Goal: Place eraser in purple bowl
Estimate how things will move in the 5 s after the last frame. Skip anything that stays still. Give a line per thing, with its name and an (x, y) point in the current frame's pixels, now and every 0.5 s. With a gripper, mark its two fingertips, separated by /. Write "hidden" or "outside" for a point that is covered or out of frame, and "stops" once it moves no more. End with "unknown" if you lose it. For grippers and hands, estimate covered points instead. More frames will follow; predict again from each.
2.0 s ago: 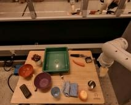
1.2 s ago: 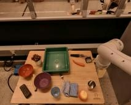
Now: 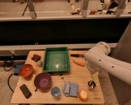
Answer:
robot's right gripper: (94, 80)/(85, 65) (90, 80)/(79, 66) (86, 80)/(74, 67) (82, 80)/(69, 68) (78, 79)/(64, 69) (75, 79)/(61, 70) (71, 79)/(56, 71) (70, 79)/(55, 72) (68, 79)/(54, 74) (67, 80)/(54, 76) (61, 79)/(57, 78)

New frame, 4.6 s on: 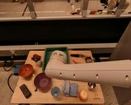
robot's right gripper: (66, 80)/(54, 76) (60, 79)/(58, 79) (61, 81)/(54, 80) (64, 82)/(47, 80) (60, 79)/(43, 80) (45, 77)/(28, 83) (37, 74)/(21, 84) (35, 75)/(19, 85) (34, 75)/(18, 86) (33, 77)/(17, 87) (32, 78)/(17, 88)

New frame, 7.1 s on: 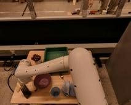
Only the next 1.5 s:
robot's right gripper: (31, 81)/(17, 92) (29, 82)/(16, 92) (29, 82)/(16, 92) (29, 82)/(15, 93)

